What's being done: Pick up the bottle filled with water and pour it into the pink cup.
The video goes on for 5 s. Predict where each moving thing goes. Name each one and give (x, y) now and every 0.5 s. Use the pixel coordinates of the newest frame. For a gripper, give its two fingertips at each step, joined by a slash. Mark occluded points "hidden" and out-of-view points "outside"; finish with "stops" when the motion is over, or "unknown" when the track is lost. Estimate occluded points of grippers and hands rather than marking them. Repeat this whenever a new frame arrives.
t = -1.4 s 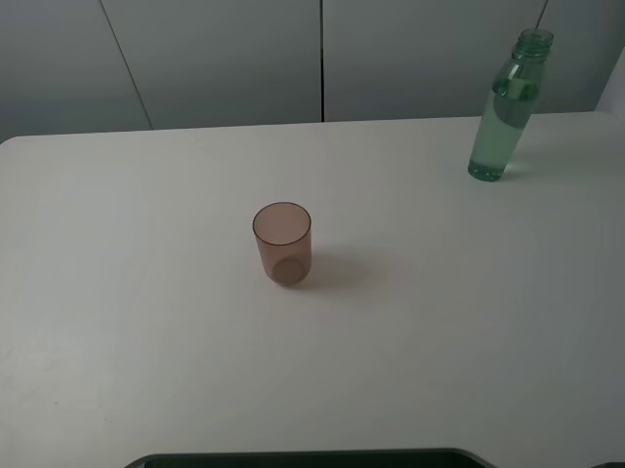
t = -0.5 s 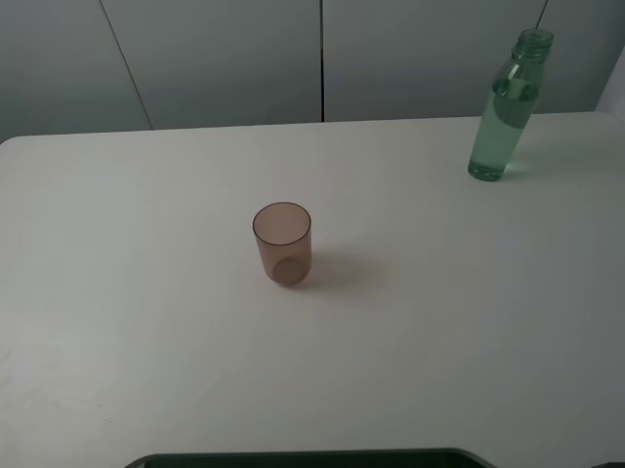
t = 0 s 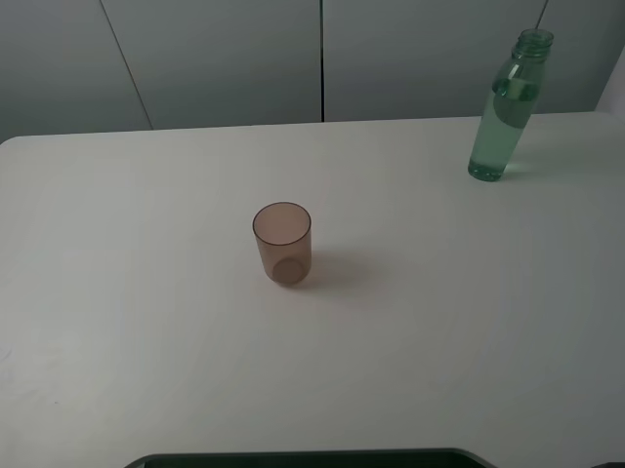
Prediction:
black robot gripper: outside outside outside outside (578, 12)/(623, 10) (524, 69)/(609, 65) (486, 108)/(575, 107) (476, 98)/(555, 99) (476, 101)/(549, 104) (474, 96)/(544, 99) (472, 93)/(540, 96)

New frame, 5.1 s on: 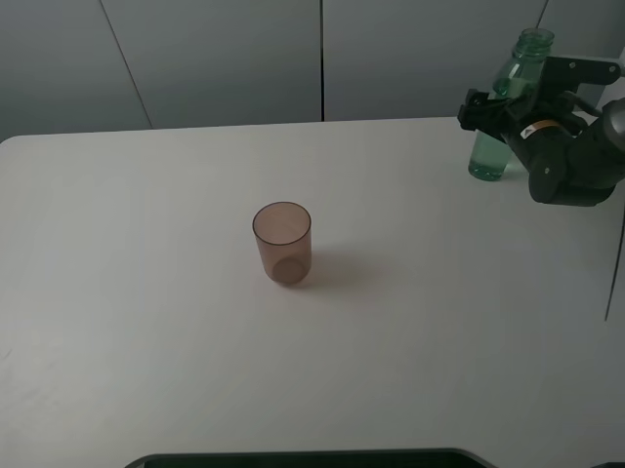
green transparent bottle: (509, 106) (506, 105) (503, 103) (511, 76) (505, 36) (486, 53) (427, 84) (419, 99) (411, 115) (403, 130) (397, 134)
black robot gripper: (472, 93)/(539, 96) (473, 96)/(533, 99) (475, 98)/(526, 102) (477, 70)/(536, 75) (473, 16)/(535, 22) (442, 56)/(520, 40) (388, 96)/(456, 61) (388, 121)/(440, 75) (389, 146)/(424, 88) (390, 172)/(408, 101) (391, 174)/(402, 101)

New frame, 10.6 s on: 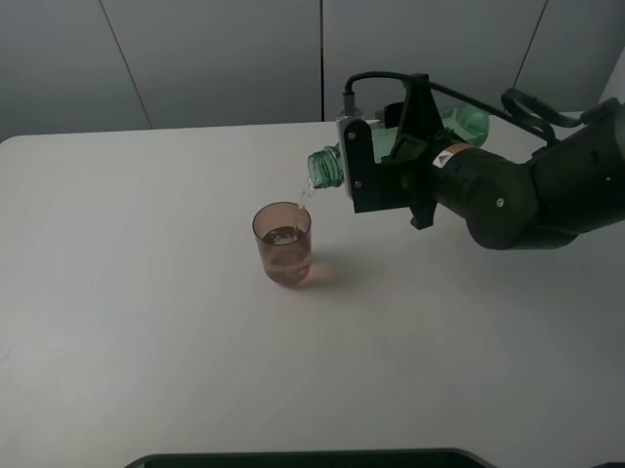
green transparent bottle: (399, 145) (397, 134) (392, 92) (423, 36) (566, 23) (592, 32) (528, 79) (521, 89) (519, 90) (522, 96) (522, 96)
black robot gripper: (406, 178)/(392, 107) (399, 166)/(396, 97) (377, 116)/(416, 62) (383, 46)/(460, 13) (532, 6)/(599, 12) (554, 16)/(611, 26) (498, 79)/(550, 82) (491, 87)/(543, 91) (490, 88)/(542, 92) (492, 90)/(547, 94) (491, 90)/(555, 92)

